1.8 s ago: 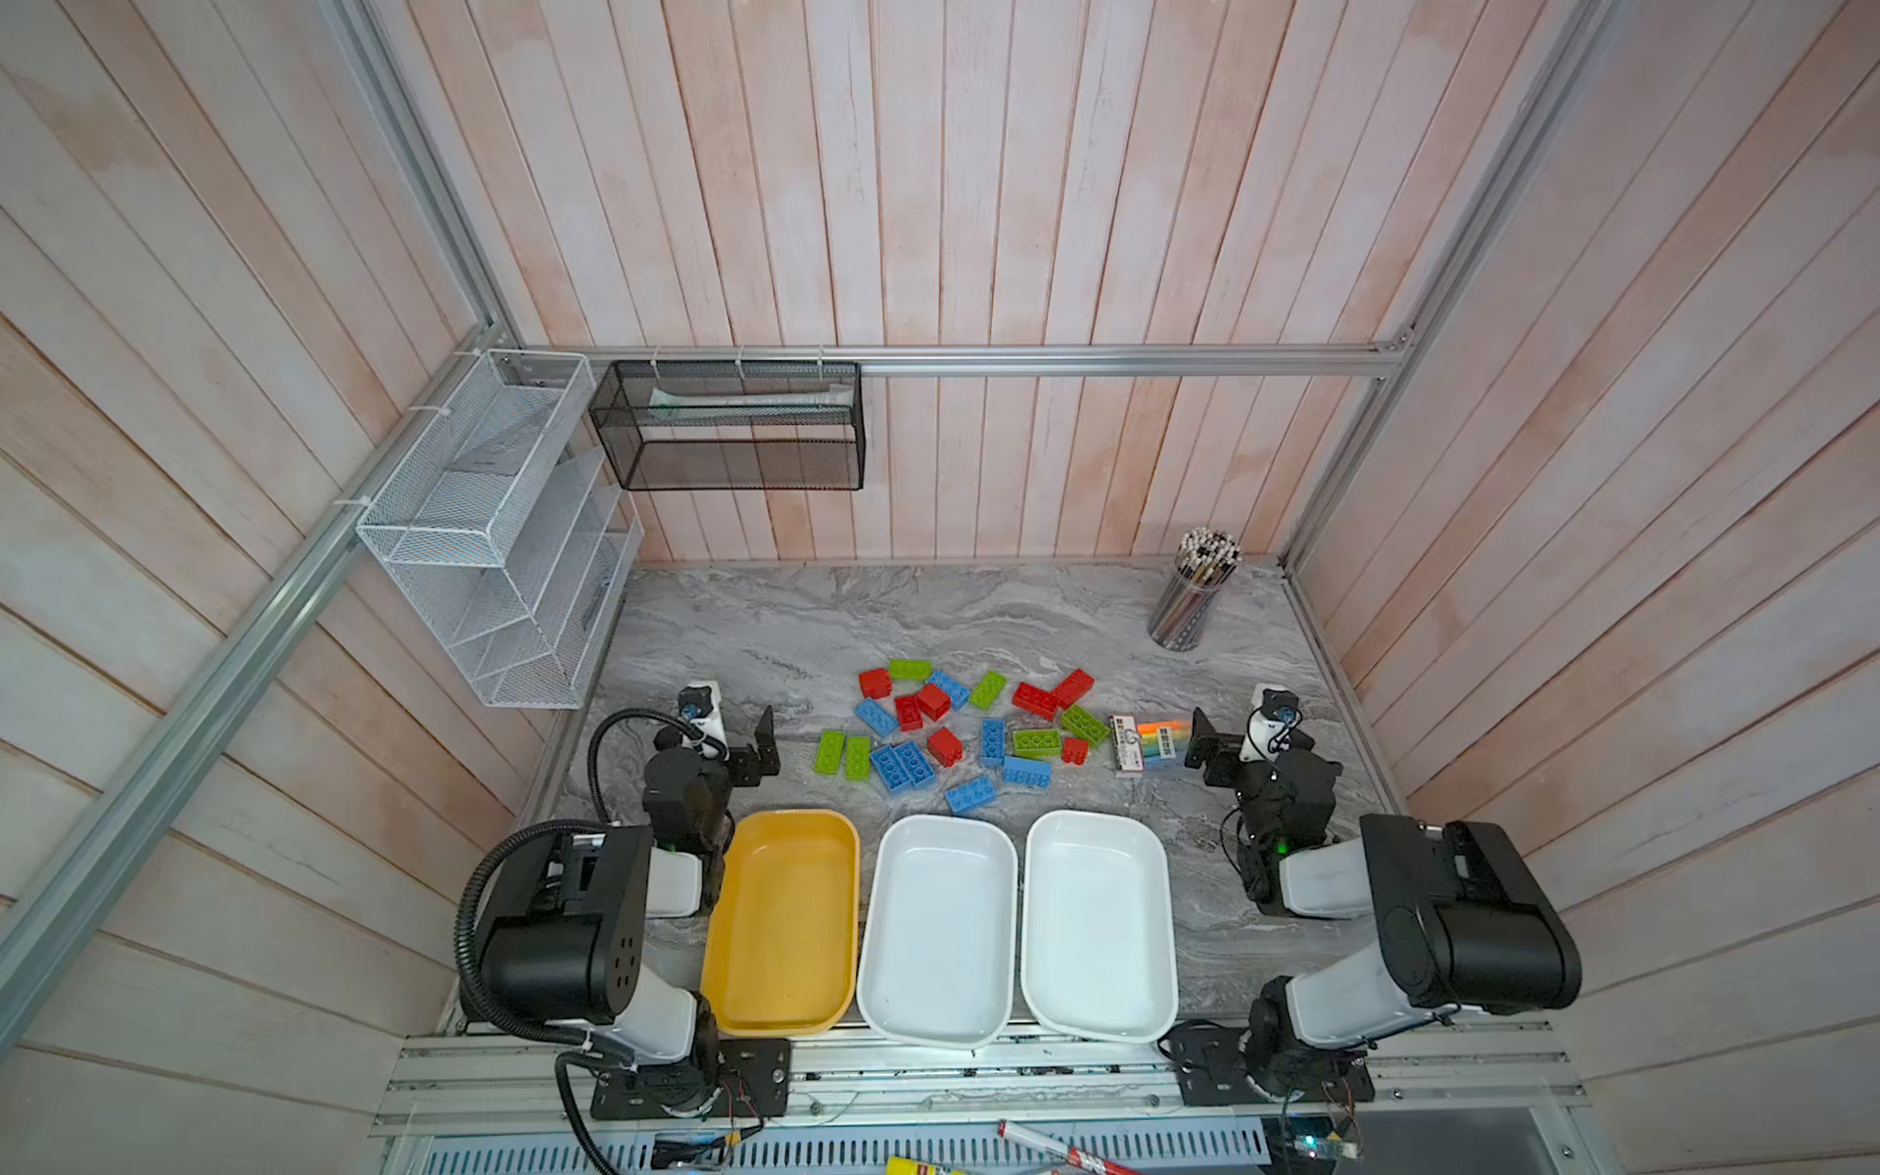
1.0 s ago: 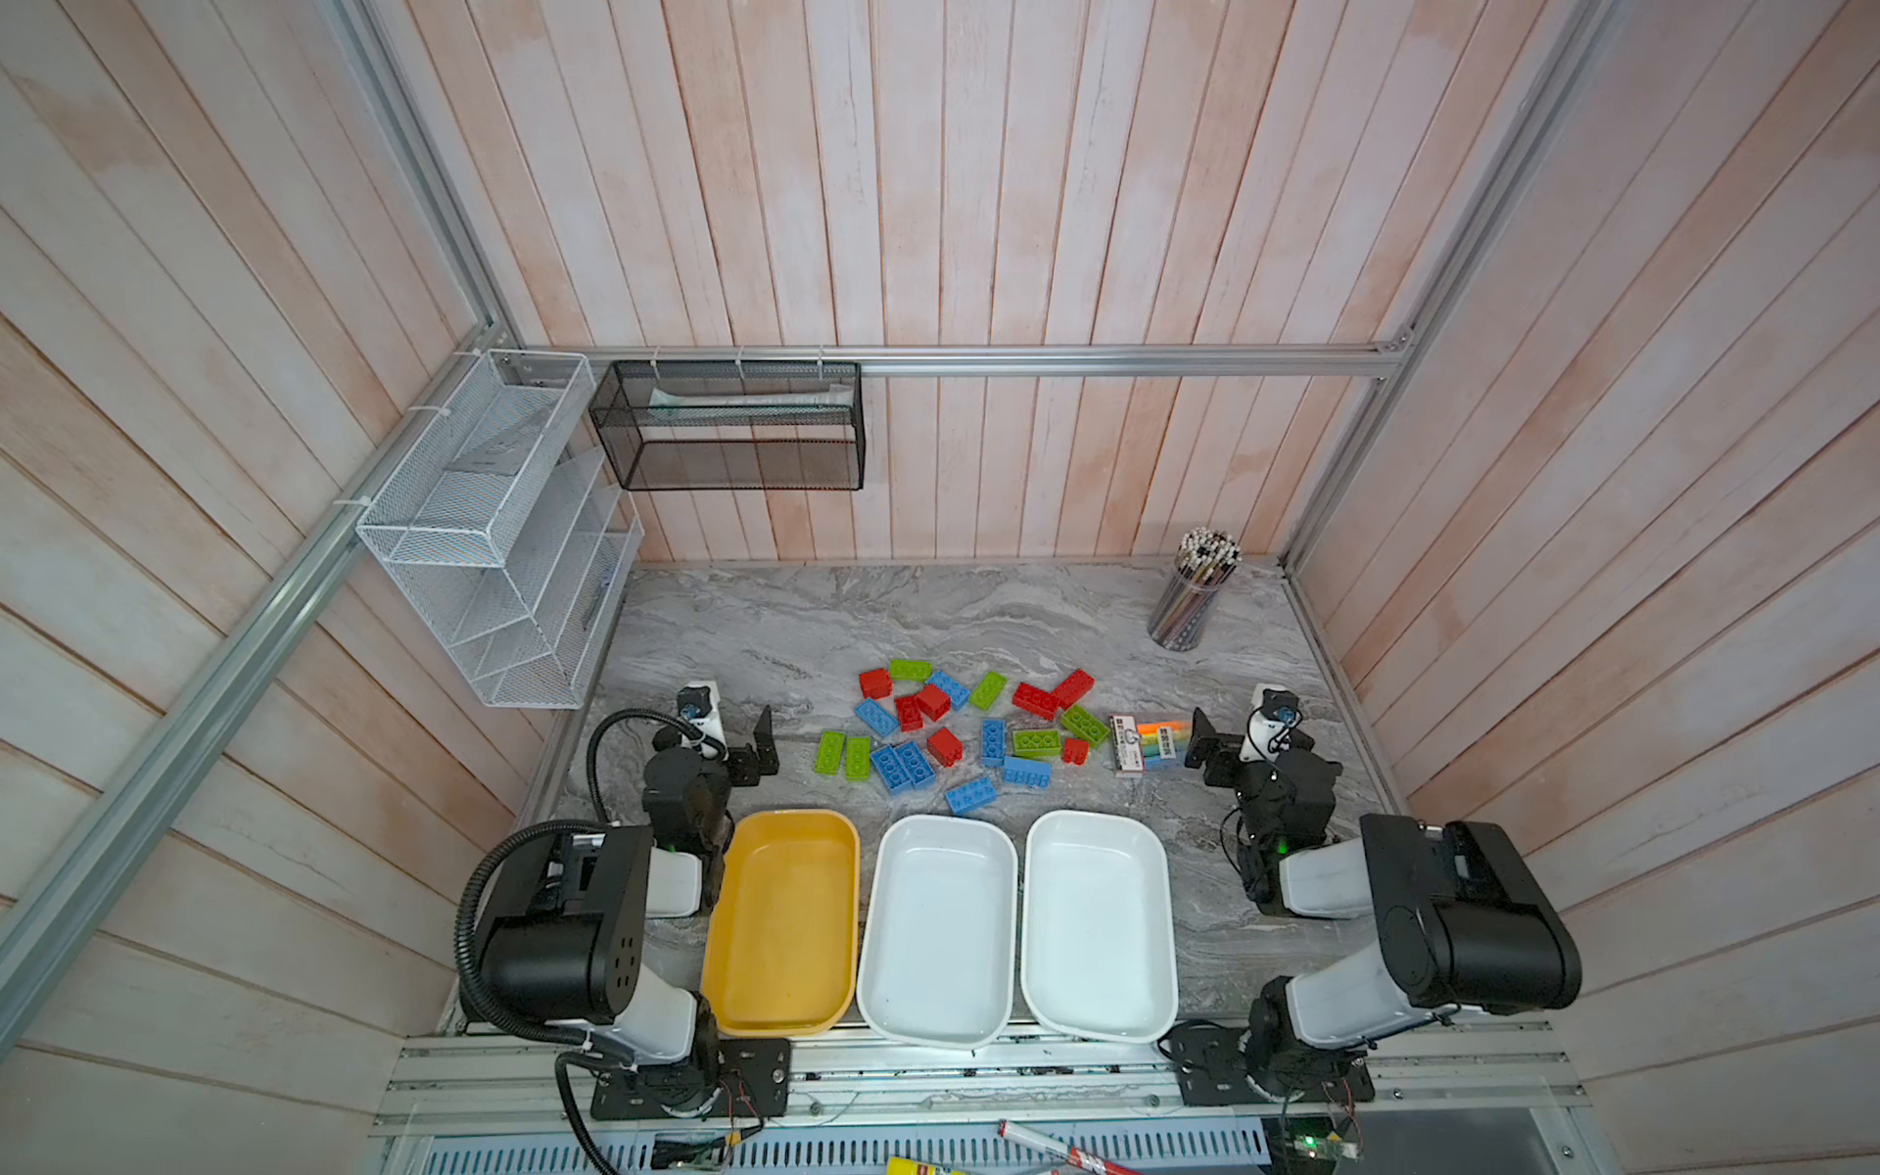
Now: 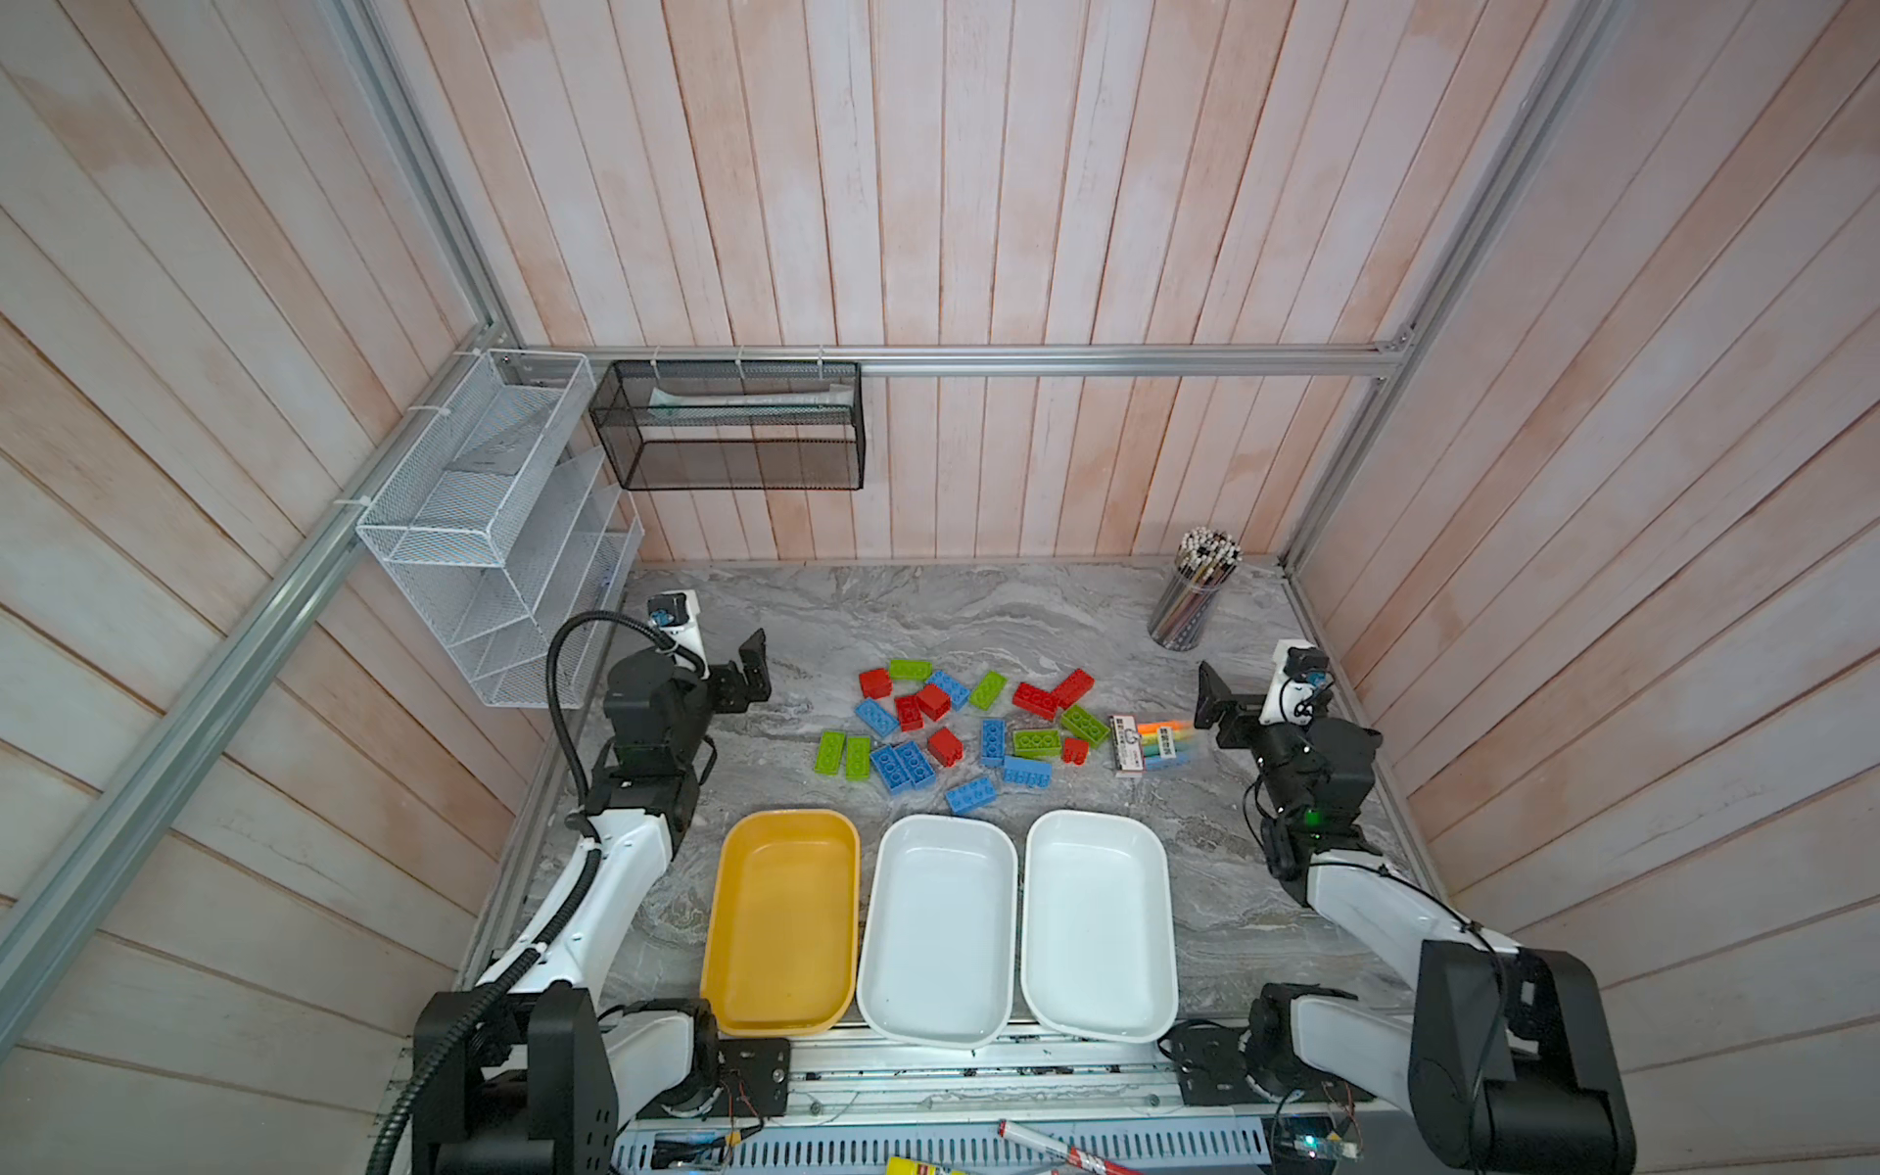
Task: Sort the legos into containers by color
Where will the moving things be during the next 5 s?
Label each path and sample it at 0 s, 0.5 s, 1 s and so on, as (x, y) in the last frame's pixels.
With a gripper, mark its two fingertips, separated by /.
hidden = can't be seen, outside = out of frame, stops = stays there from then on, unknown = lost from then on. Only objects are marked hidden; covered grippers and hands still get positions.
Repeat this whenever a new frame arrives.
green lego brick: (828, 752) (828, 752) hidden hidden hidden (826, 746) hidden hidden (807, 905) stops
robot's left gripper: (686, 640)/(759, 636) (746, 714)/(807, 710) (793, 765)/(845, 769) (803, 752)/(841, 758) (811, 753)/(838, 757) (807, 744)/(827, 747) (784, 763)/(808, 760) (780, 909)/(802, 899) (782, 852)/(832, 833) (817, 777)/(864, 770) (835, 774)/(875, 772)
robot's right gripper: (1204, 667)/(1279, 669) (1126, 673)/(1182, 647) (1062, 746)/(1104, 705) (1048, 758)/(1089, 715) (1049, 756)/(1091, 714) (1050, 754)/(1092, 712) (1049, 753)/(1091, 711) (1044, 752)/(1084, 707) (1054, 749)/(1094, 705) (1058, 744)/(1099, 701) (1070, 745)/(1112, 702)

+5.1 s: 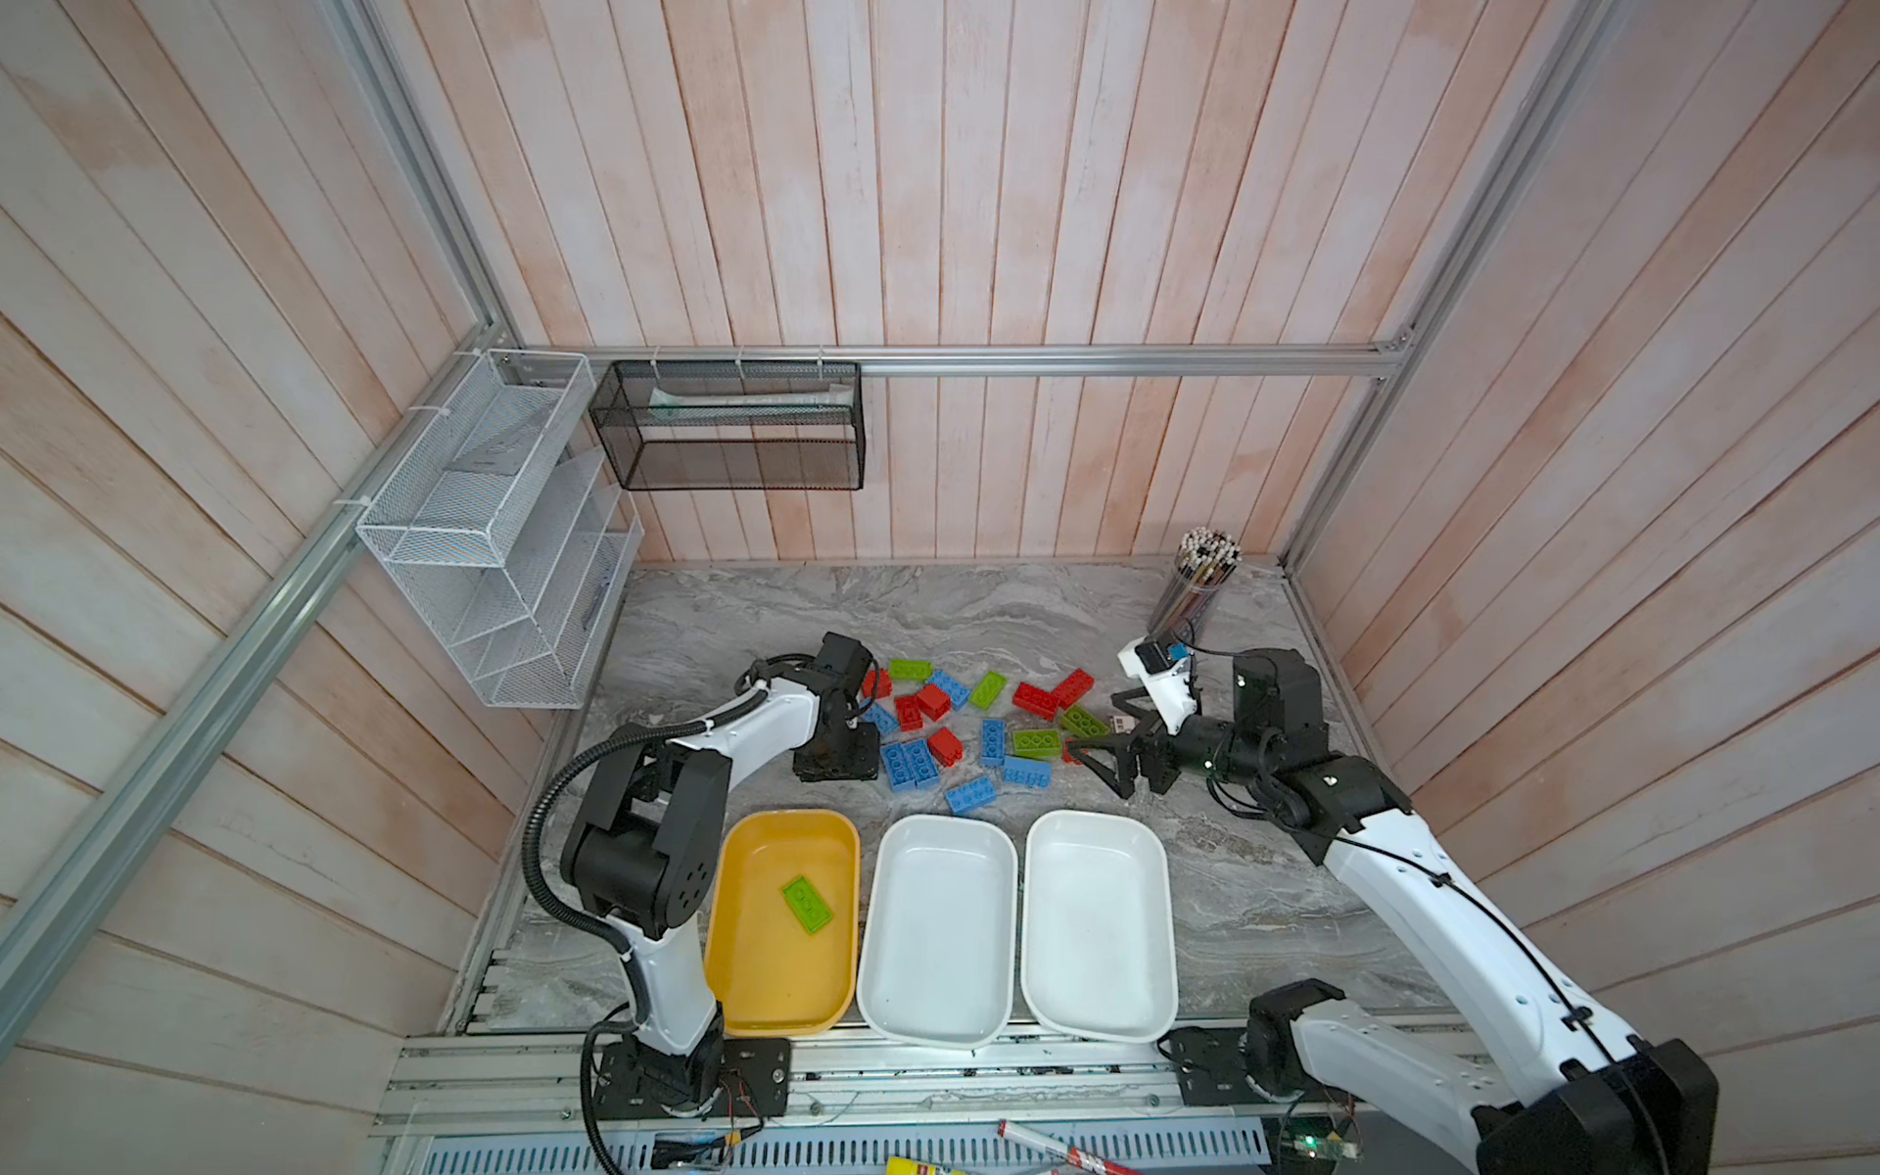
robot's left gripper: (834, 774)/(872, 773) (836, 769)/(874, 768) (834, 762)/(857, 762) (819, 736)/(842, 736) (794, 895)/(820, 890) (813, 891)/(851, 880) (825, 765)/(875, 761) (854, 676)/(894, 693) (852, 663)/(884, 683) stops

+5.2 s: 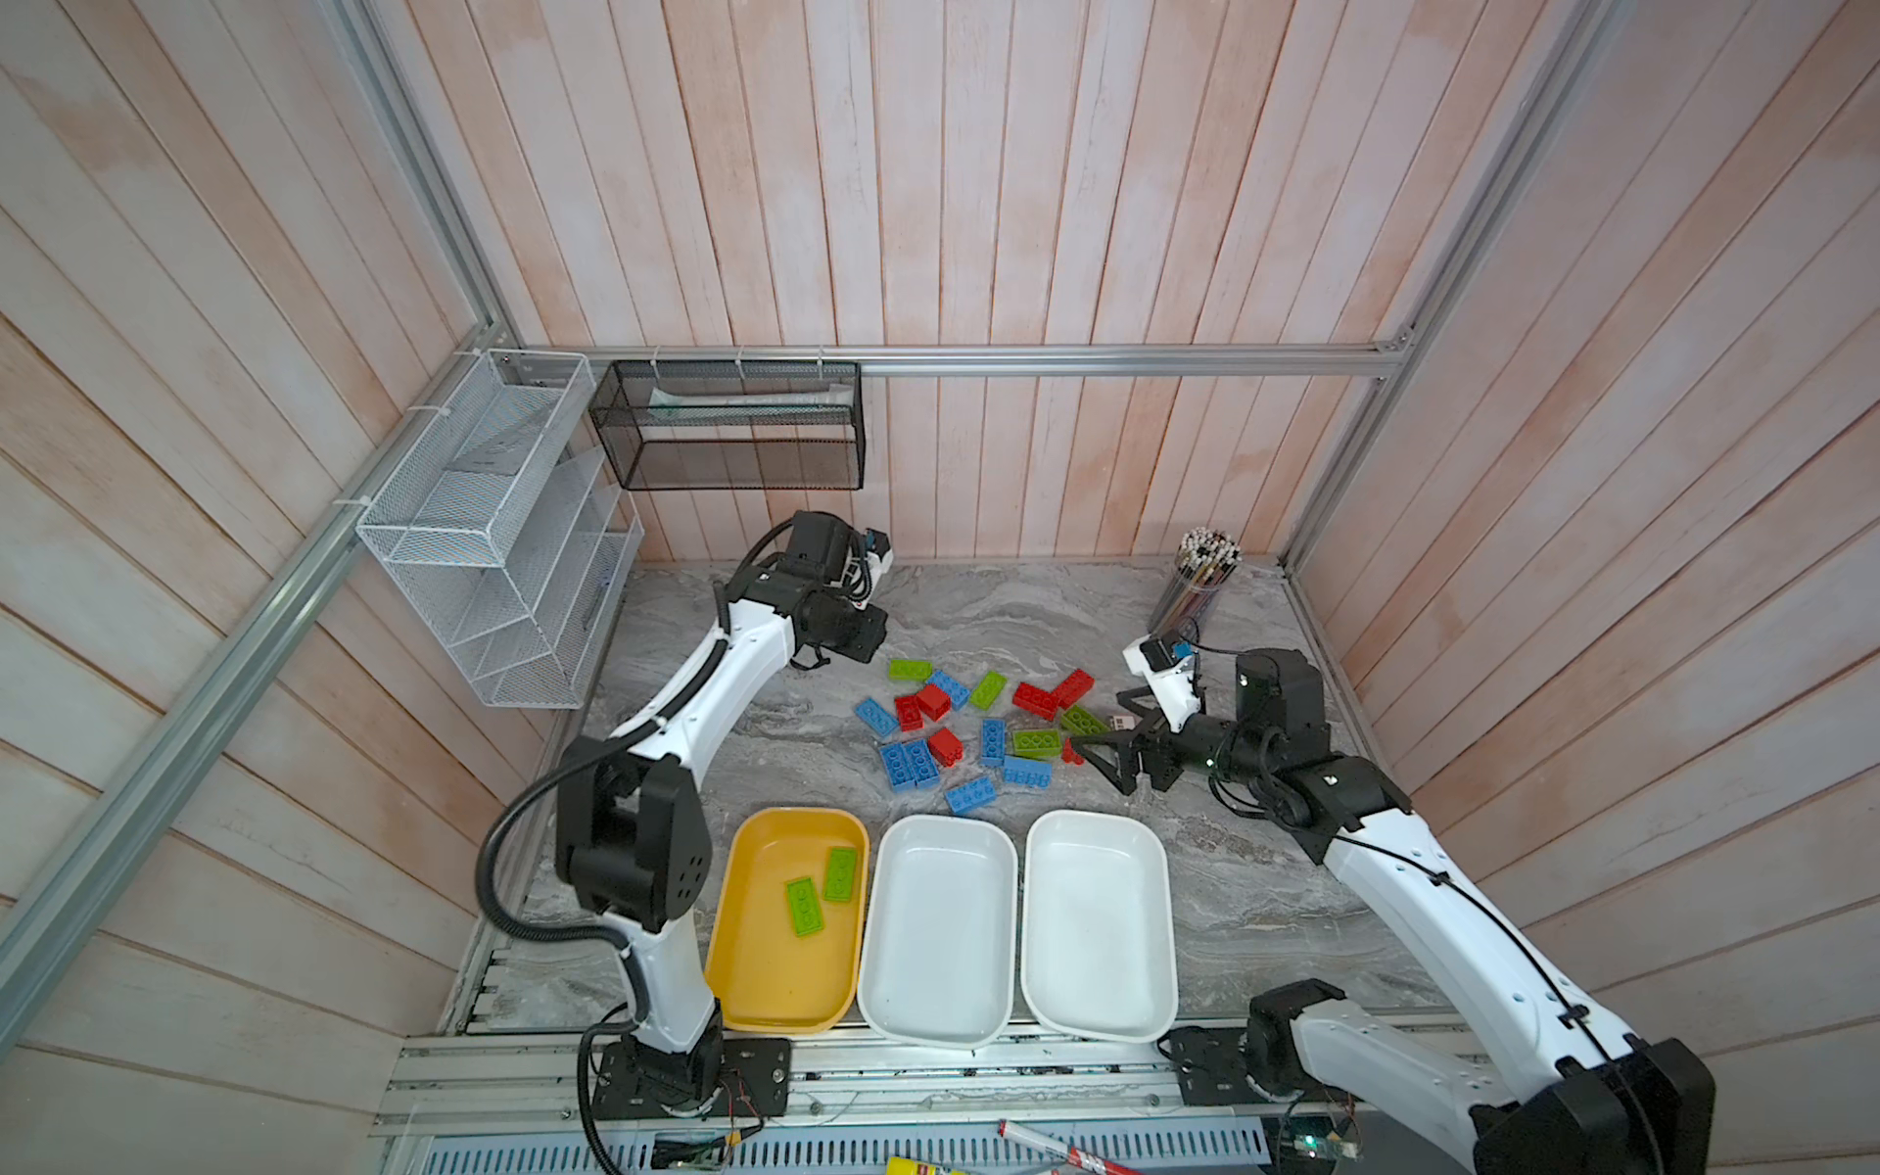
robot's left gripper: (862, 632)/(881, 640) (925, 843)/(946, 851) (927, 866)/(967, 876) (872, 729)/(914, 720) (850, 714)/(886, 698) (850, 720)/(884, 703) (856, 727)/(891, 715) (856, 722)/(875, 716) (867, 705)/(888, 702) (1017, 859)/(1040, 865) (1059, 885)/(1086, 894)
robot's right gripper: (1074, 741)/(1119, 700) (1073, 737)/(1117, 697) (1076, 741)/(1119, 700) (1075, 740)/(1117, 699) (1078, 737)/(1120, 696) (1082, 733)/(1124, 695) (1086, 734)/(1126, 696) (1092, 739)/(1132, 702) (1090, 740)/(1126, 703) (1106, 737)/(1142, 705) (1120, 735)/(1161, 710)

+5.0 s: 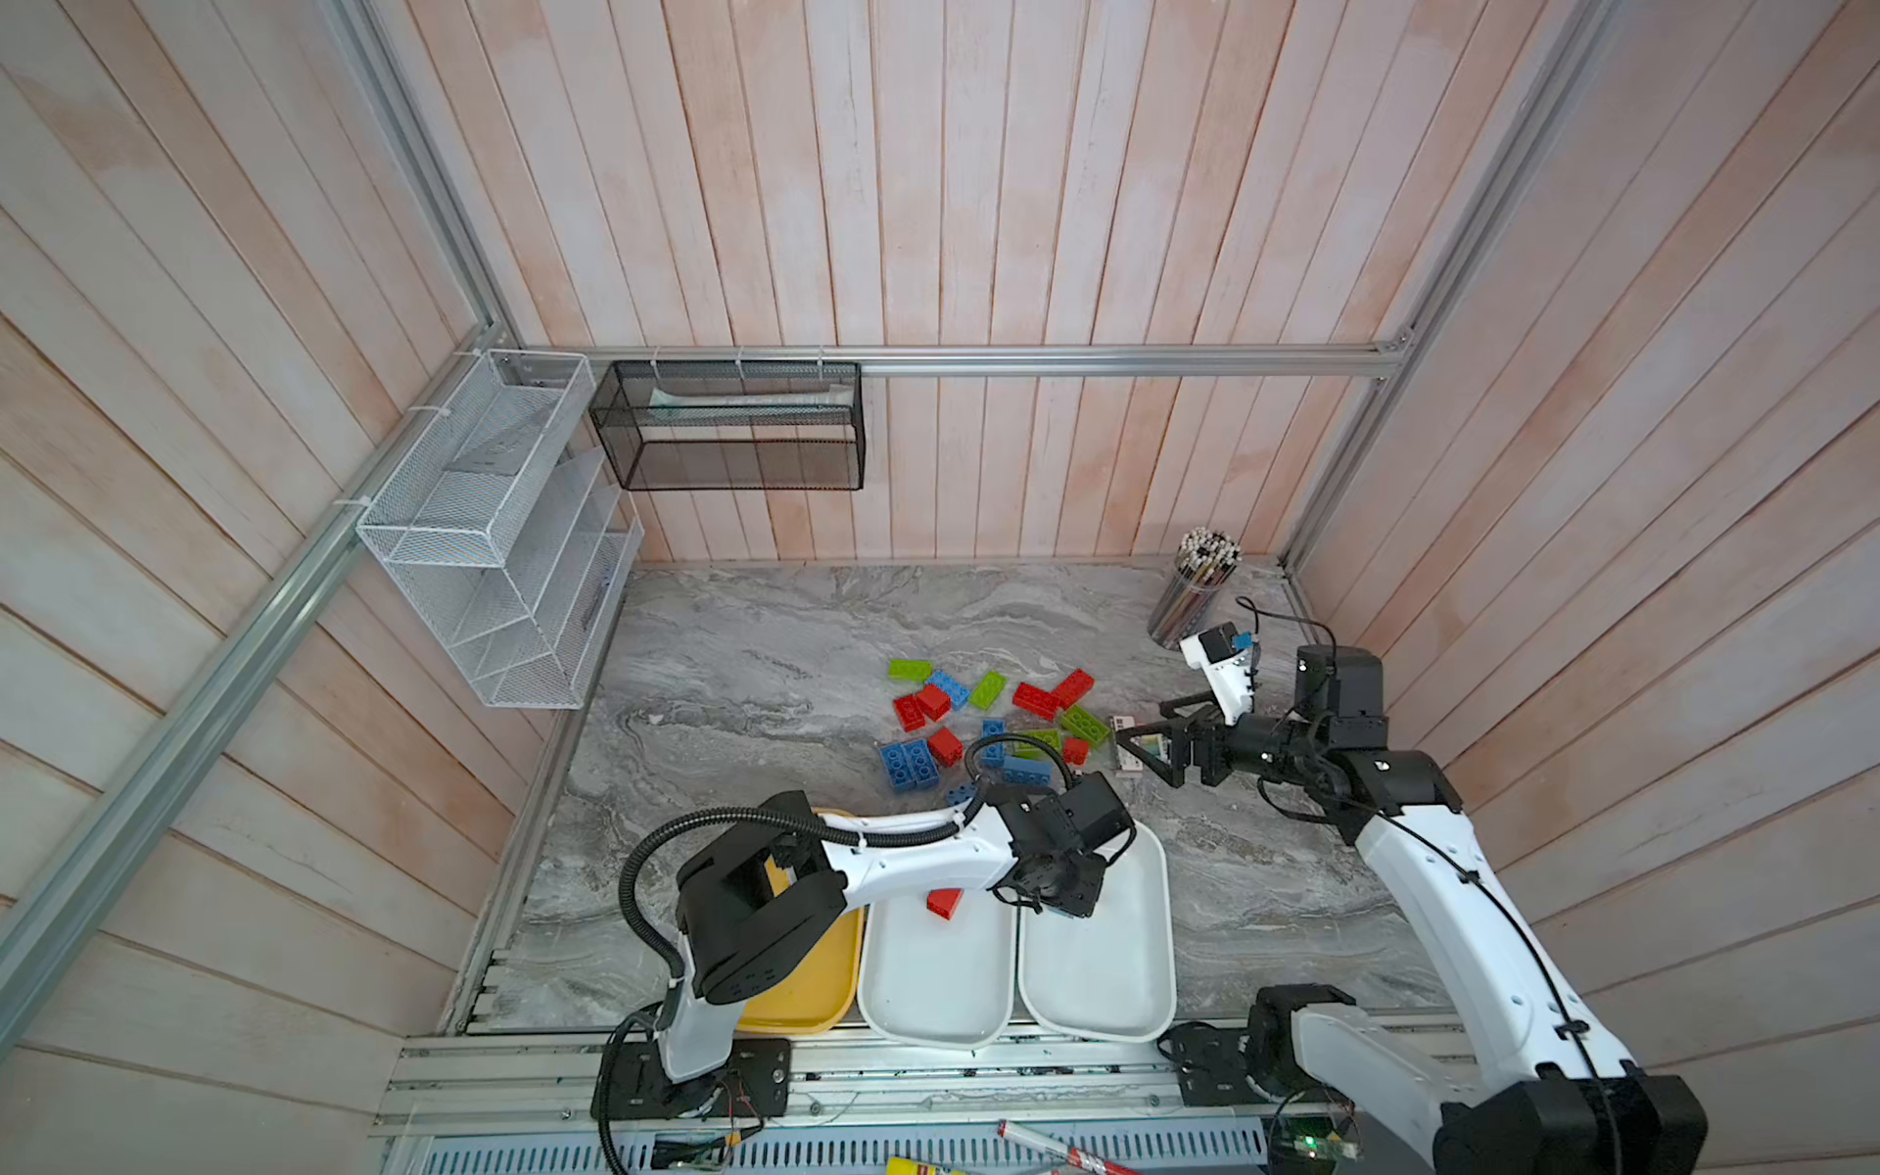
blue lego brick: (899, 767) (899, 767) (899, 767) (899, 767) (901, 770) (896, 770) (888, 770) hidden hidden (1042, 873) (1040, 869)
robot's left gripper: (1059, 885)/(1086, 894) (1012, 790)/(1063, 799) (864, 731)/(912, 724) (850, 747)/(894, 737) (861, 749)/(905, 740) (864, 770)/(909, 763) (871, 771)/(892, 769) (908, 737)/(931, 737) (1056, 874)/(1079, 884) (1033, 858)/(1076, 872) (991, 737)/(1039, 754)

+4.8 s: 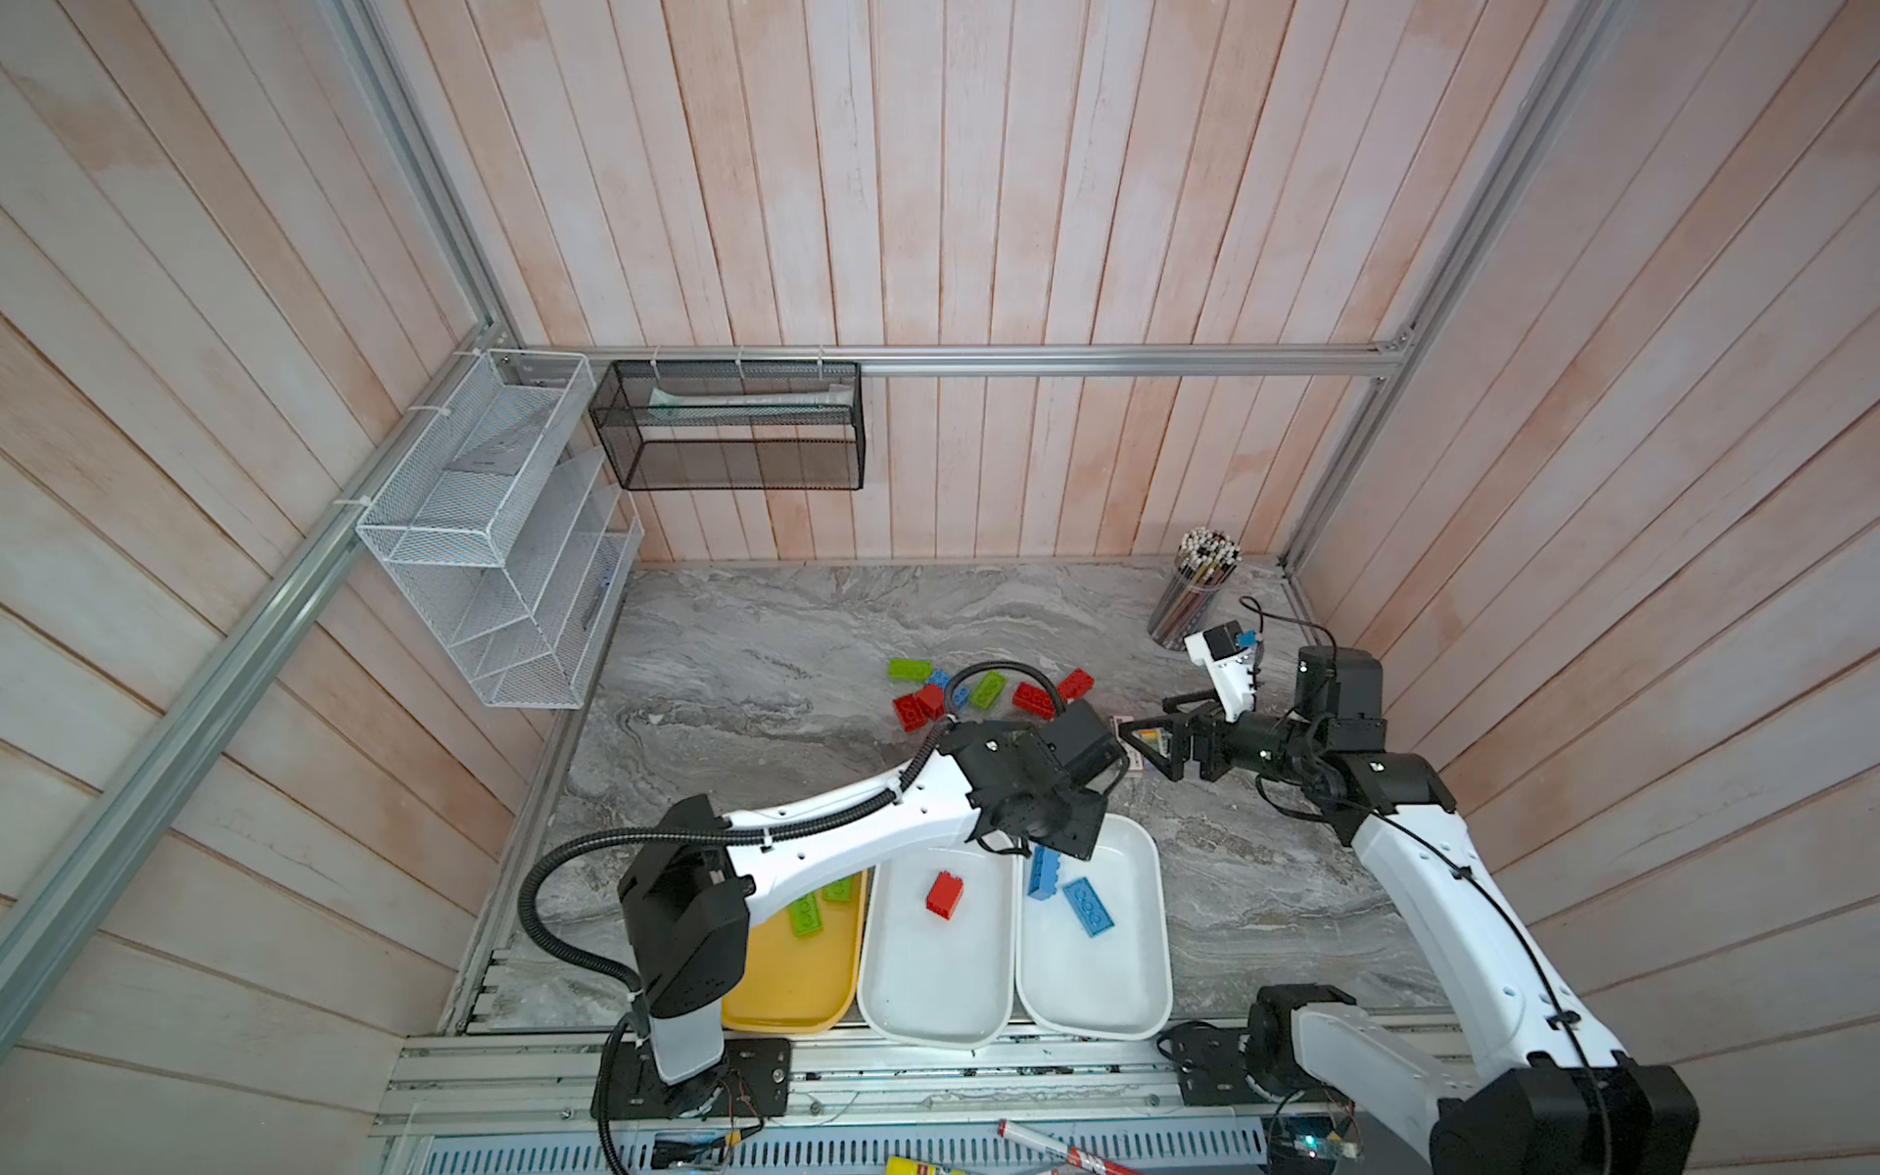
green lego brick: (911, 670) hidden (911, 670) (911, 670) (911, 670) (911, 668) (905, 640) hidden hidden (782, 895) (779, 899)
robot's left gripper: (1042, 816)/(1091, 833) (907, 656)/(946, 677) (891, 639)/(915, 668) (893, 645)/(908, 679) (902, 652)/(913, 683) (910, 659)/(916, 676) (902, 640)/(911, 652) (876, 676)/(896, 684) (792, 870)/(814, 864) (762, 864)/(810, 846) (846, 765)/(889, 751)
robot's right gripper: (1122, 728)/(1164, 706) (1121, 727)/(1162, 704) (1122, 724)/(1163, 702) (1125, 739)/(1170, 717) (1127, 738)/(1173, 718) (1125, 738)/(1171, 720) (1117, 730)/(1157, 713) (1106, 723)/(1135, 700) stops

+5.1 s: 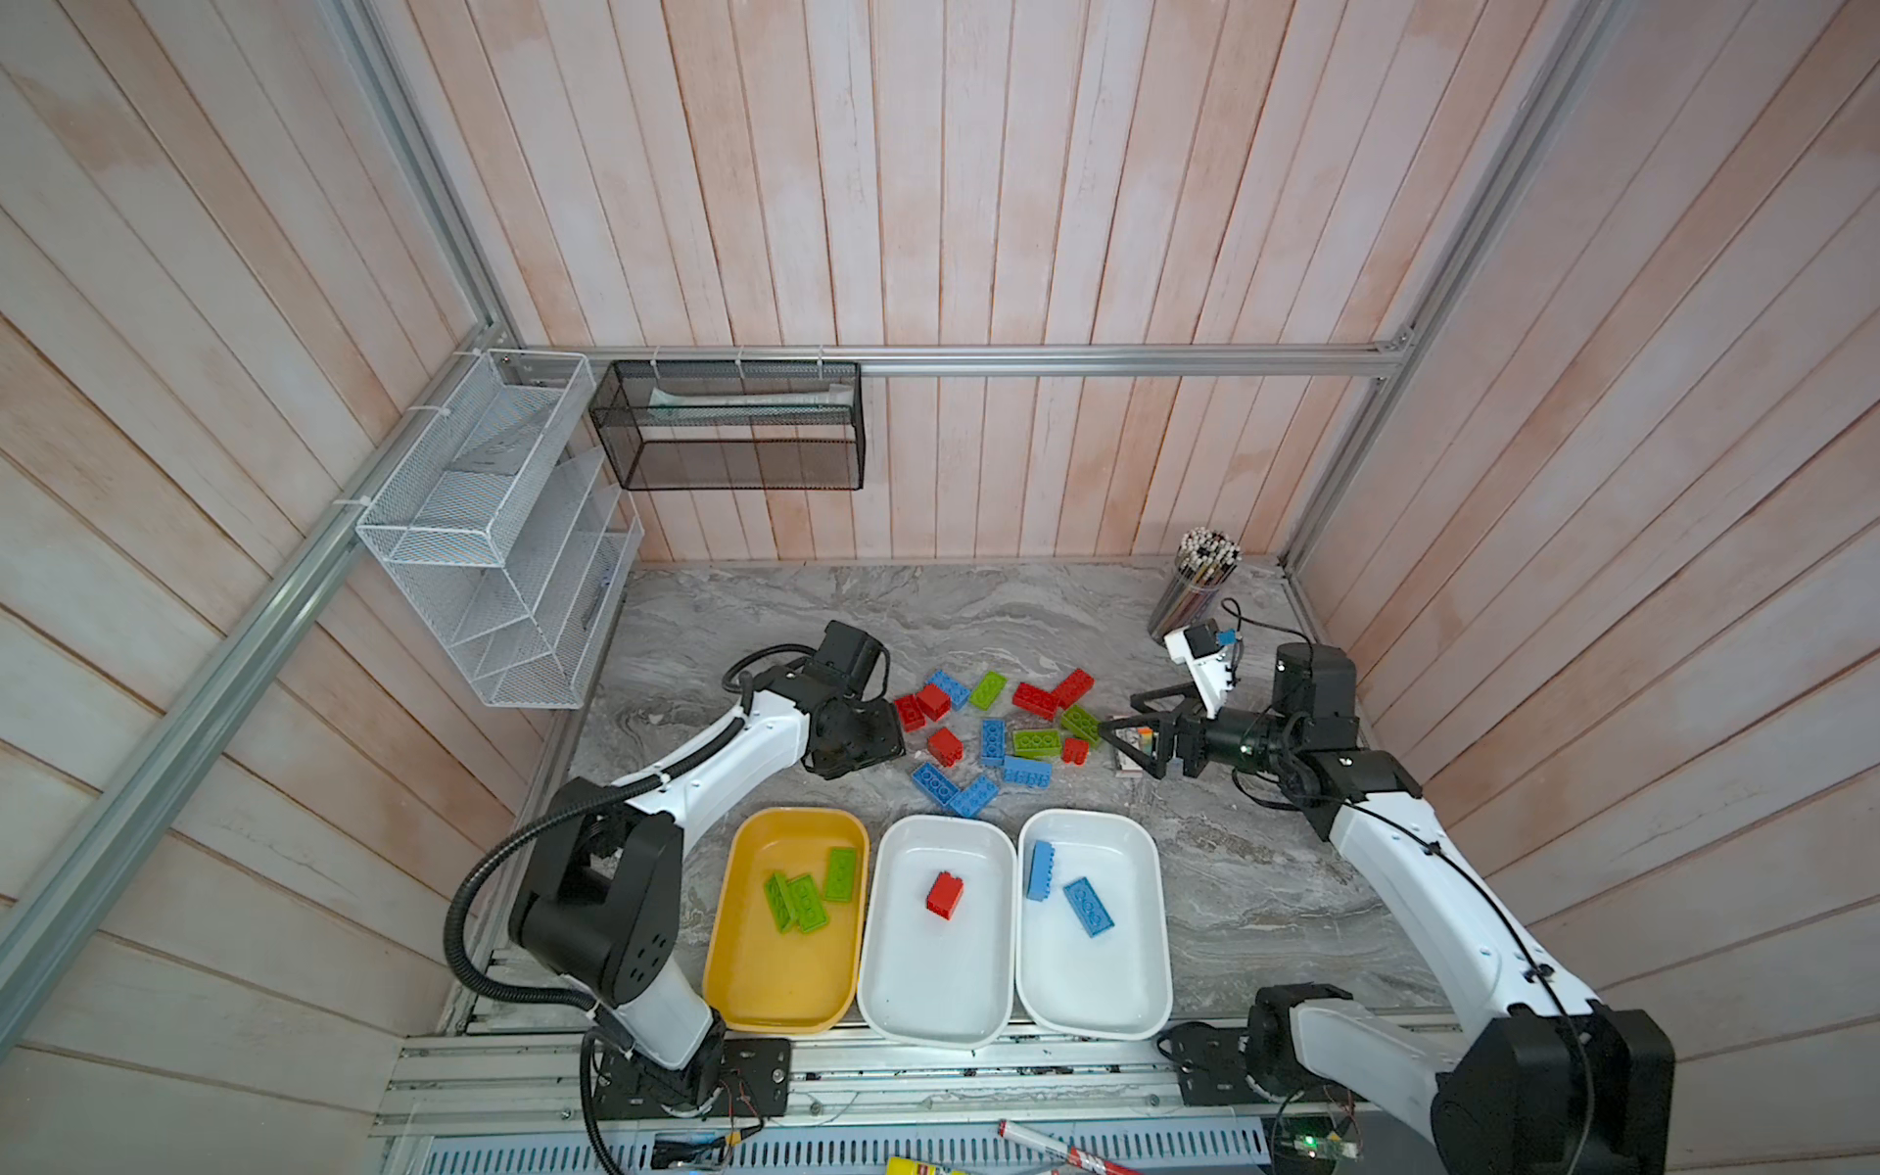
red lego brick: (908, 711) hidden hidden hidden (890, 702) (905, 843) (902, 925) stops
robot's left gripper: (858, 761)/(900, 747) (898, 726)/(935, 715) (895, 729)/(927, 722) (893, 712)/(917, 708) (881, 705)/(901, 704) (907, 834)/(929, 838) (896, 900)/(932, 909) (910, 729)/(951, 725) (915, 691)/(956, 674) (910, 702)/(948, 684) (902, 713)/(938, 699)

